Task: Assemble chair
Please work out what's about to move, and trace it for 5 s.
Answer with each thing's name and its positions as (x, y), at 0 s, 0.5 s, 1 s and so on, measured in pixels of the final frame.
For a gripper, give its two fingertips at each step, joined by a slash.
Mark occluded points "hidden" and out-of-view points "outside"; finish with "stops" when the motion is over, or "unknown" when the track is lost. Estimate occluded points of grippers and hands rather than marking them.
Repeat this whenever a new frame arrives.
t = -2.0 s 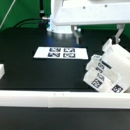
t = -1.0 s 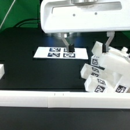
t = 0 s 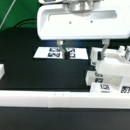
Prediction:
gripper: (69, 59)/(97, 59) (67, 63)/(95, 63) (67, 62)/(95, 62) (75, 42)/(105, 41) (78, 38)/(107, 37) (96, 37)/(127, 38) (114, 38)/outside (121, 43)/outside (114, 52)/outside (116, 55)/outside (122, 55)/outside

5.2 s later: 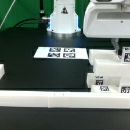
white chair assembly: (114, 72) (114, 72) (114, 71) (114, 71) (113, 72) (113, 72) (113, 72) (113, 72) (112, 72) (111, 72) (111, 72)
white tagged cube nut: (128, 55) (127, 55) (127, 55) (127, 55) (126, 56) (125, 56) (125, 56) (125, 56) (125, 56) (124, 56) (123, 56)
gripper: (122, 54)/outside (122, 54)/outside (125, 53)/outside (128, 54)/outside (126, 54)/(129, 59) (123, 52)/outside (118, 53)/outside (113, 57)/outside (107, 59)/outside (114, 60)/outside (116, 60)/(129, 60)

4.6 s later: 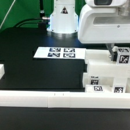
white tagged cube nut: (123, 56) (123, 56) (122, 56) (125, 56) (126, 56) (127, 56) (127, 56) (126, 56) (127, 56) (126, 56) (125, 57)
gripper: (114, 60)/outside (116, 60)/(129, 60) (116, 59)/(128, 62) (121, 58)/outside (121, 59)/(129, 63) (117, 57)/outside (111, 58)/outside (110, 59)/outside (117, 59)/outside (119, 61)/outside (118, 61)/outside

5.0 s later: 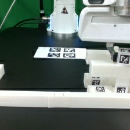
white tagged cube nut: (125, 57) (125, 57) (122, 56) (119, 57) (119, 57) (121, 56) (121, 56) (121, 56) (121, 56) (121, 56) (119, 56)
gripper: (118, 61)/outside (119, 60)/outside (114, 59)/(124, 63) (116, 59)/(123, 63) (117, 58)/(119, 63) (119, 57)/(118, 63) (117, 55)/(120, 66) (113, 54)/(129, 63) (107, 54)/outside (104, 56)/outside (112, 57)/(125, 58)

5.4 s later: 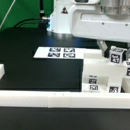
white chair assembly: (109, 72) (111, 71) (112, 70) (112, 70) (111, 69) (111, 69) (112, 70) (116, 71) (118, 72) stops
white tagged cube nut: (117, 56) (119, 56) (121, 56) (122, 56) (121, 57) (121, 57) (122, 57) hidden hidden hidden hidden
gripper: (110, 57)/(123, 58) (113, 56)/(124, 59) (115, 55)/(123, 60) (116, 54)/(119, 59) (118, 54)/(117, 59) (116, 53)/(114, 58) (115, 50)/(116, 59) (111, 50)/(120, 61) (109, 47)/(125, 57) (116, 40)/outside (116, 40)/outside

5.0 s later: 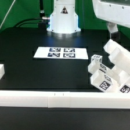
white chair assembly: (118, 72) (118, 72) (118, 72) (118, 72) (118, 72) (117, 72) (115, 71) (111, 71) (110, 71) stops
white tagged cube nut: hidden hidden hidden hidden hidden hidden hidden (123, 56) (121, 56) (119, 56) (119, 56)
gripper: (116, 40)/outside (115, 42)/outside (112, 44)/outside (108, 42)/(126, 48) (108, 41)/(127, 47) (105, 43)/(122, 49) (97, 46)/(115, 52) (80, 52)/(97, 58) (76, 53)/(93, 58) (78, 39)/(98, 42) (76, 41)/(99, 43)

